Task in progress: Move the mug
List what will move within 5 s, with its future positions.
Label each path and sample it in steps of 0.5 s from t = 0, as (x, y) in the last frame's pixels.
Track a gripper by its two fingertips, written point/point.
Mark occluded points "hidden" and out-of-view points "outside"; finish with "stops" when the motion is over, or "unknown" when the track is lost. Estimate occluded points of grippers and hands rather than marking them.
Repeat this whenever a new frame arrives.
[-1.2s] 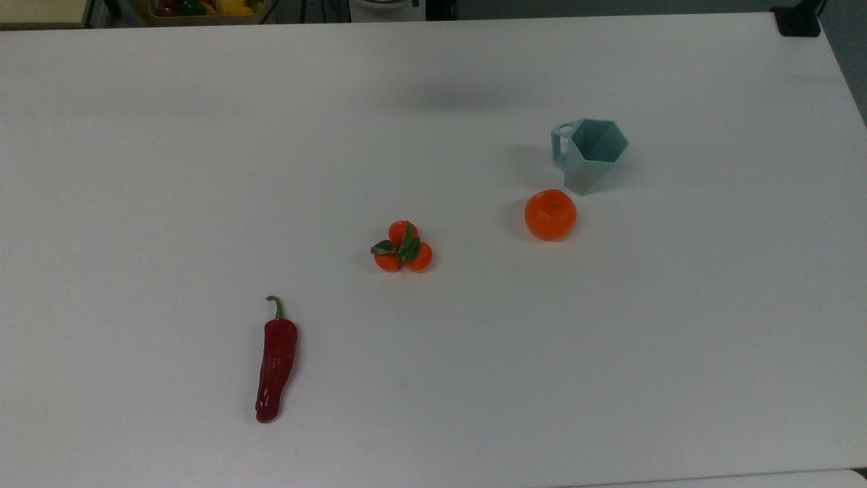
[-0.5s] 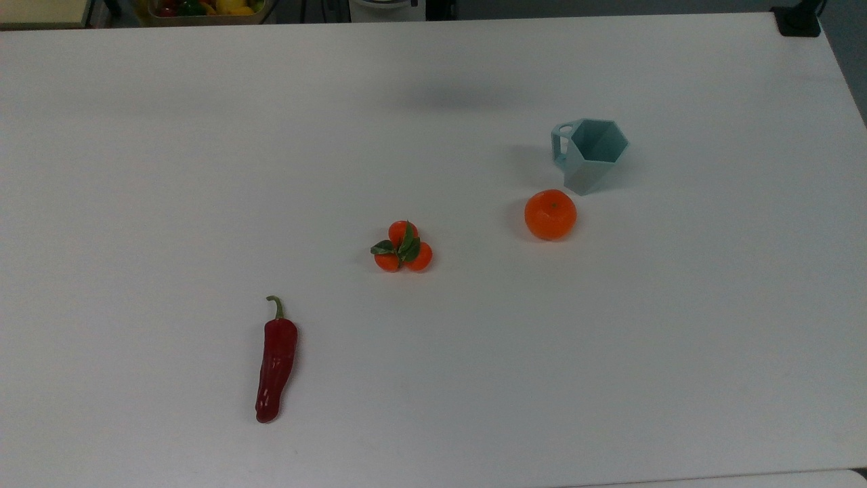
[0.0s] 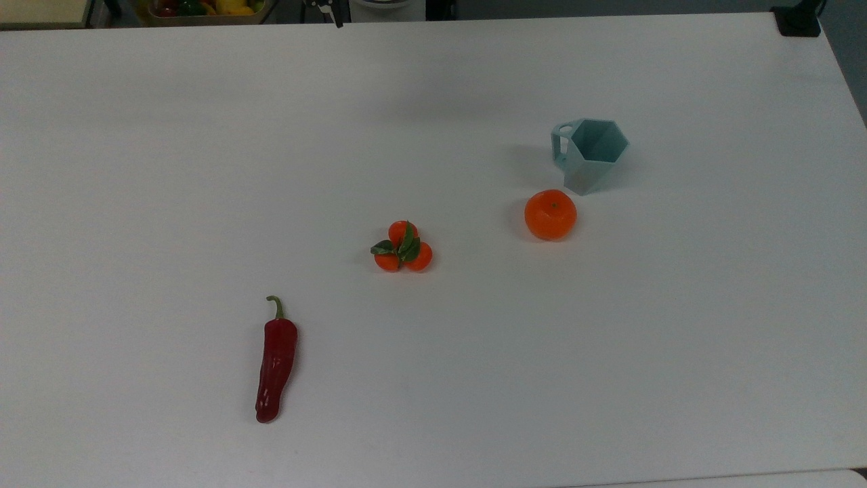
teal hexagonal mug: (589, 155) (589, 155) (589, 155) (589, 155) (589, 155) (589, 155) (589, 155) (589, 159) (591, 160) (589, 140) (515, 97)
black two-finger gripper: (339, 26)/(405, 0) (379, 40)/(441, 0) (442, 76)/(493, 32) (491, 105)/(535, 64) (524, 132)/(561, 97) (538, 149)/(565, 123) (547, 151)/(569, 132) (554, 149)/(567, 137) (558, 146)/(567, 136) (551, 123)/(562, 113) (482, 71)/(493, 62)

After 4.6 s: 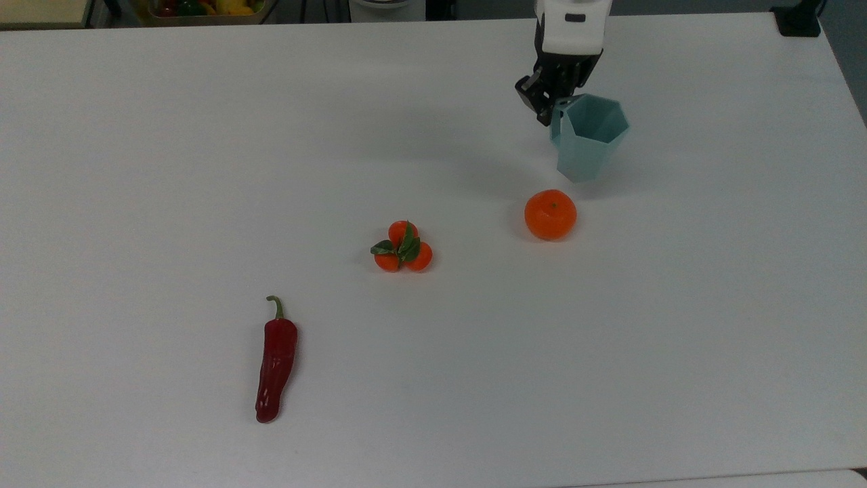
teal hexagonal mug: (588, 136) (502, 91) (384, 68) (293, 80) (275, 119) (280, 135) (283, 143) stops
black two-finger gripper: (550, 119)/(561, 108) (470, 63)/(481, 54) (357, 32)/(372, 25) (270, 42)/(288, 37) (255, 84)/(275, 79) (260, 101)/(280, 95) (258, 114)/(292, 107) (254, 107)/(310, 100) (257, 91)/(321, 84) outside outside

